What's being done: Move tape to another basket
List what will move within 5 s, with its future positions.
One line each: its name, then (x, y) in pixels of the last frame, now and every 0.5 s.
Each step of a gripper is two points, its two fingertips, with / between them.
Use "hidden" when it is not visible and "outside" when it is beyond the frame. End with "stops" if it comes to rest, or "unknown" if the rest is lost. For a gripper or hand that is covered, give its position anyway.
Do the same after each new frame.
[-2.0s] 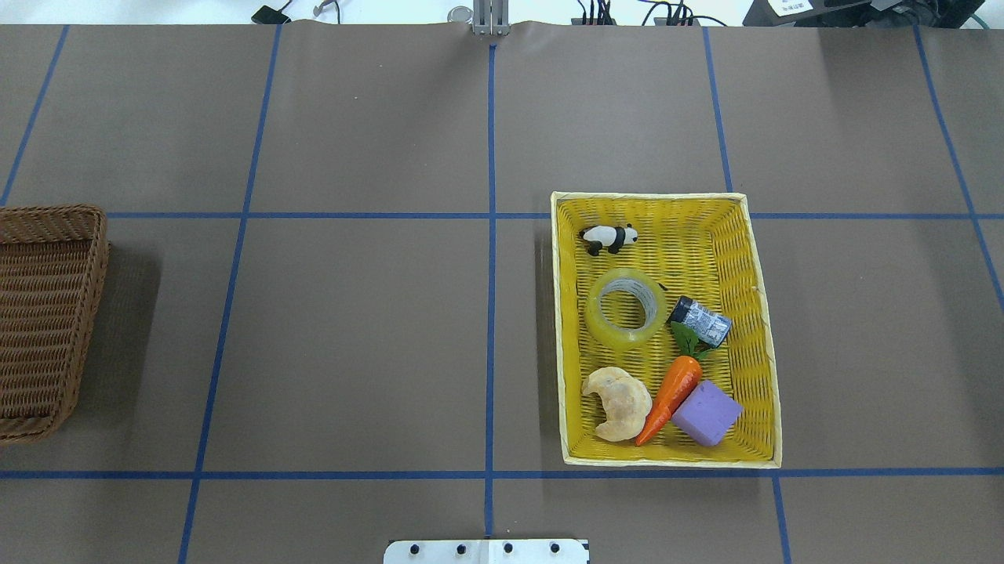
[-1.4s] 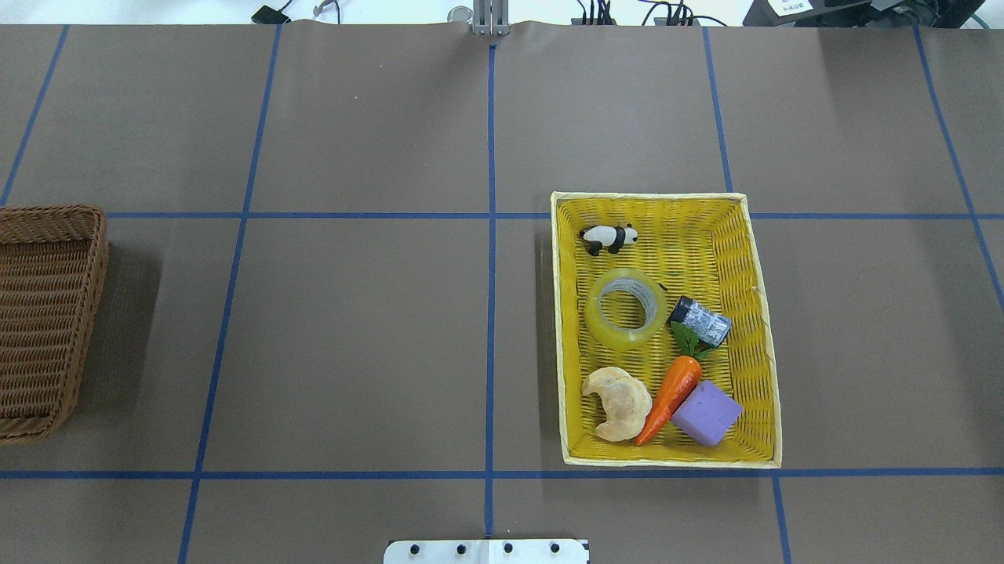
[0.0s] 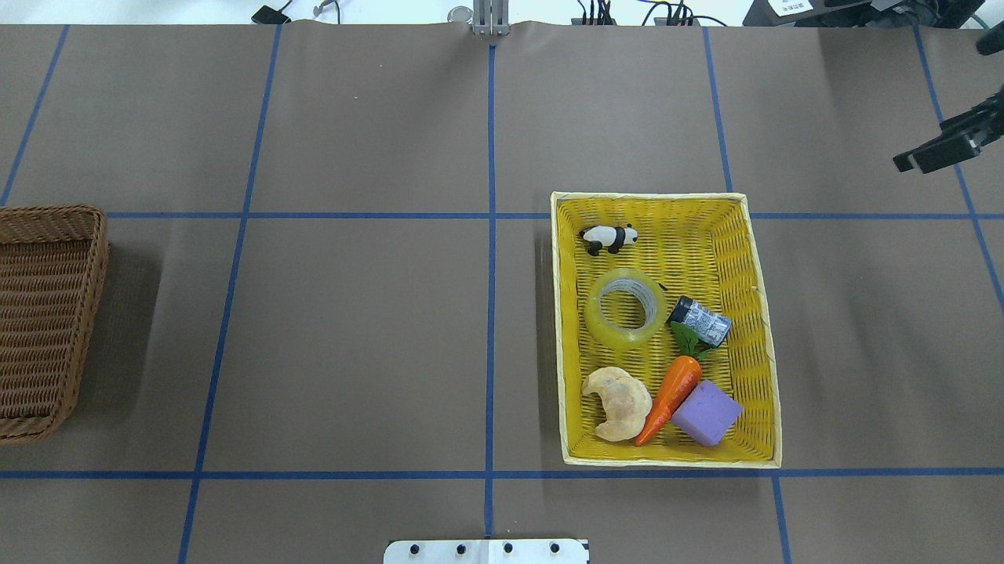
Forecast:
yellow tape roll: (624, 309) (624, 309) (624, 309) (624, 309) (624, 309) (624, 309) (630, 309) (608, 294) (563, 267) (517, 240) (463, 240)
robot's right gripper: (902, 162)/(945, 130) (748, 221)/(793, 195) (664, 273)/(711, 247) (620, 305)/(666, 276) (630, 308)/(668, 279) (636, 309)/(670, 282) (647, 306)/(659, 297) (657, 270)/(667, 263) (650, 218)/(662, 211) (575, 207)/(589, 202) (474, 238)/(490, 233)

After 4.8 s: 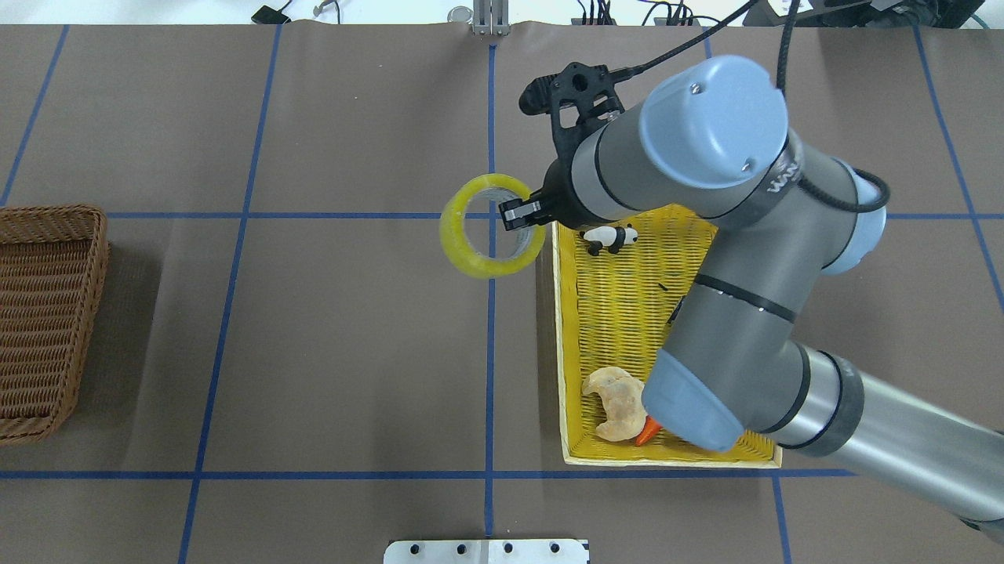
yellow tape roll: (493, 226) (429, 256) (366, 286) (318, 302) (330, 261) (341, 220) (343, 182) (340, 160) (328, 179) (315, 197) (313, 197)
robot's left gripper: outside outside (25, 114)/(53, 113) (125, 144)/(143, 156) (191, 194)/(203, 214) (206, 201)/(218, 221) (240, 184)/(255, 202) (259, 167)/(276, 182) (261, 154)/(281, 166) (268, 153)/(289, 164) (282, 167)/(301, 178)
robot's right gripper: (520, 220)/(534, 215) (436, 260)/(452, 256) (385, 288)/(402, 284) (347, 299)/(364, 294) (339, 280)/(357, 276) (375, 214)/(392, 211) (387, 154)/(403, 152) (370, 159)/(386, 157) (359, 186)/(375, 184) (349, 193)/(365, 190) (348, 193)/(364, 190)

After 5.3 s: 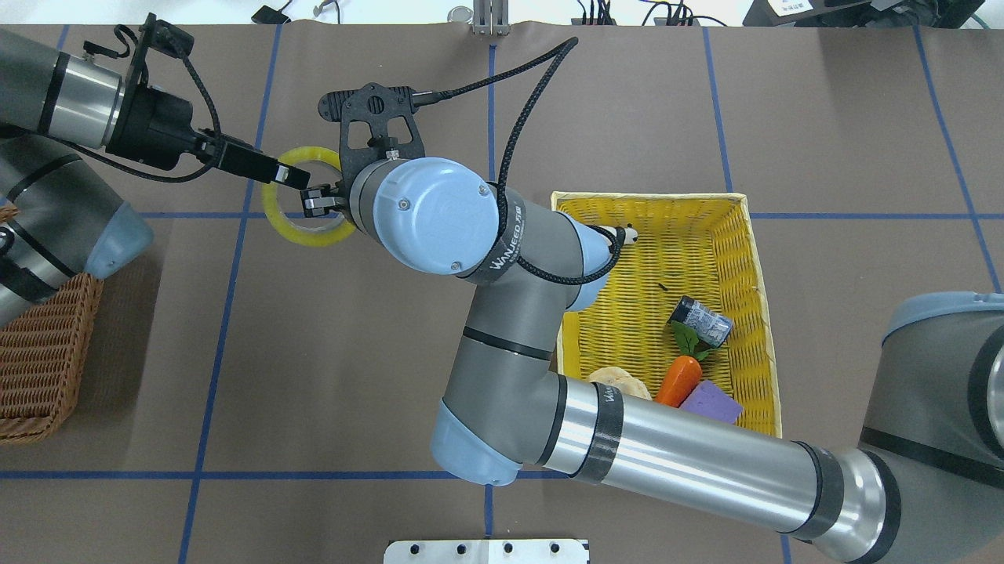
yellow tape roll: (312, 196) (311, 197) (290, 189) (207, 177) (75, 209) (28, 244) (4, 278) (0, 293) (23, 304) (38, 317) (36, 318)
robot's left gripper: (292, 173)/(305, 181) (290, 175)/(303, 182) (275, 171)/(288, 176) (187, 162)/(200, 163) (39, 195)/(52, 190) outside outside outside outside outside outside
robot's right gripper: (344, 191)/(363, 188) (333, 199)/(402, 187) (399, 156)/(469, 147) (593, 64)/(654, 52) (732, 59)/(788, 39) (859, 93)/(912, 73) (935, 118)/(988, 101) (949, 127)/(1001, 109) (950, 128)/(1002, 111) (952, 132)/outside (953, 135)/outside

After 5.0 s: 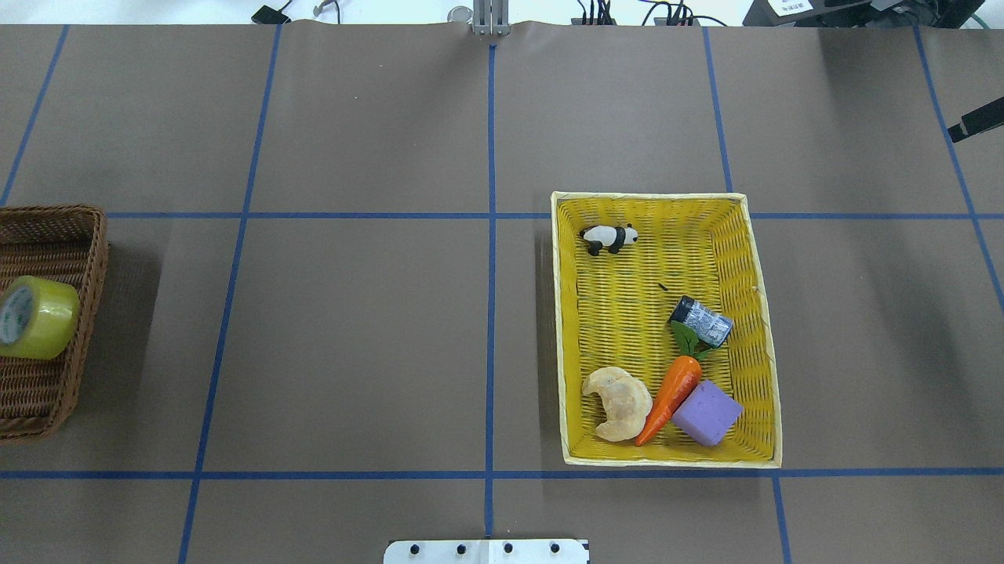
robot's right gripper: (954, 135)/outside (975, 150)/outside outside outside outside outside stops

